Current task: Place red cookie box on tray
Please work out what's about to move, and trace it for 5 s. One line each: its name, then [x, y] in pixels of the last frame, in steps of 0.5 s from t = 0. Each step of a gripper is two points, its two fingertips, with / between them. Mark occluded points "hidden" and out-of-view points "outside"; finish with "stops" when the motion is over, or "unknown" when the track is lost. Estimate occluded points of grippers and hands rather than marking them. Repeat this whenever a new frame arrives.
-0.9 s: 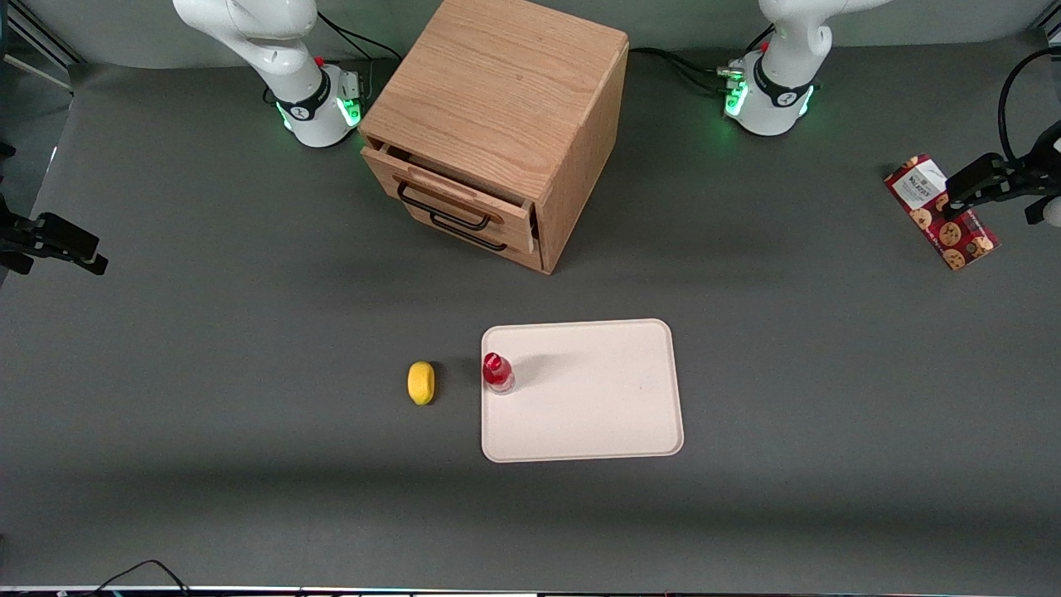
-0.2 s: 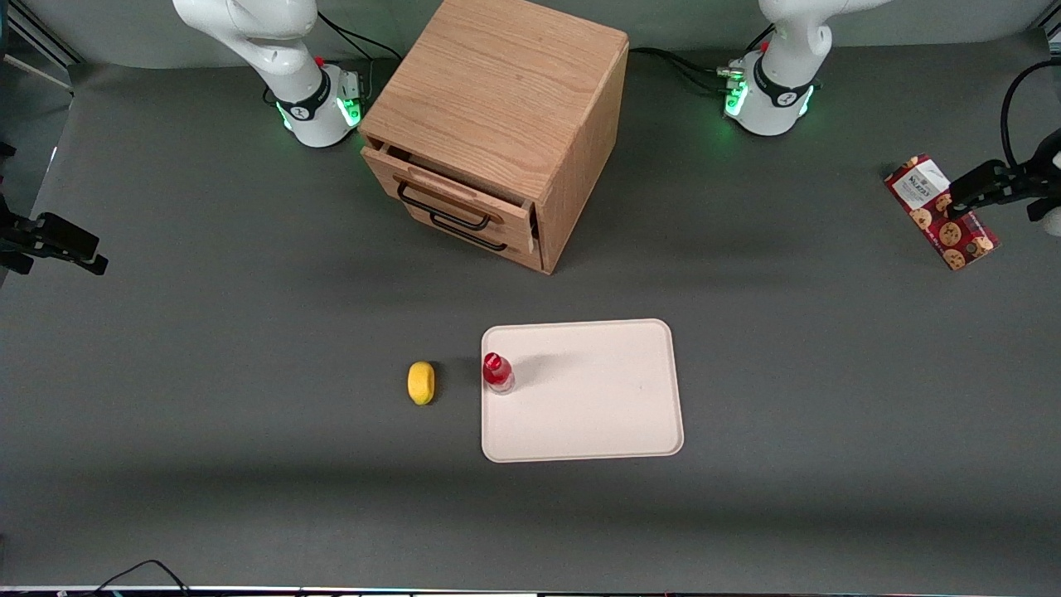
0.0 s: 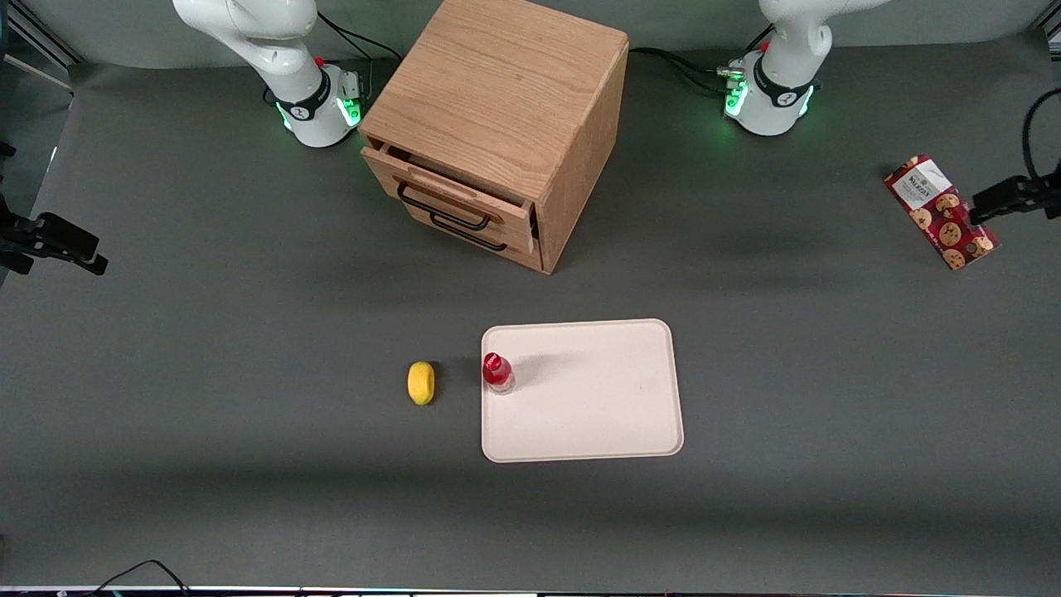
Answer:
red cookie box: [940, 214] [940, 214] [940, 214] [940, 214] [945, 219] [961, 250] [914, 308] [749, 343] [674, 370] [660, 379] [660, 380]
gripper: [978, 220]/[1048, 212] [988, 221]/[1035, 204] [950, 218]/[988, 203] [930, 220]/[959, 206] [937, 215]/[939, 214] [962, 254]/[965, 253] [898, 312]/[902, 312] [734, 345]/[737, 345] [662, 375]/[666, 375] [656, 380]/[663, 380] [655, 398]/[701, 398]

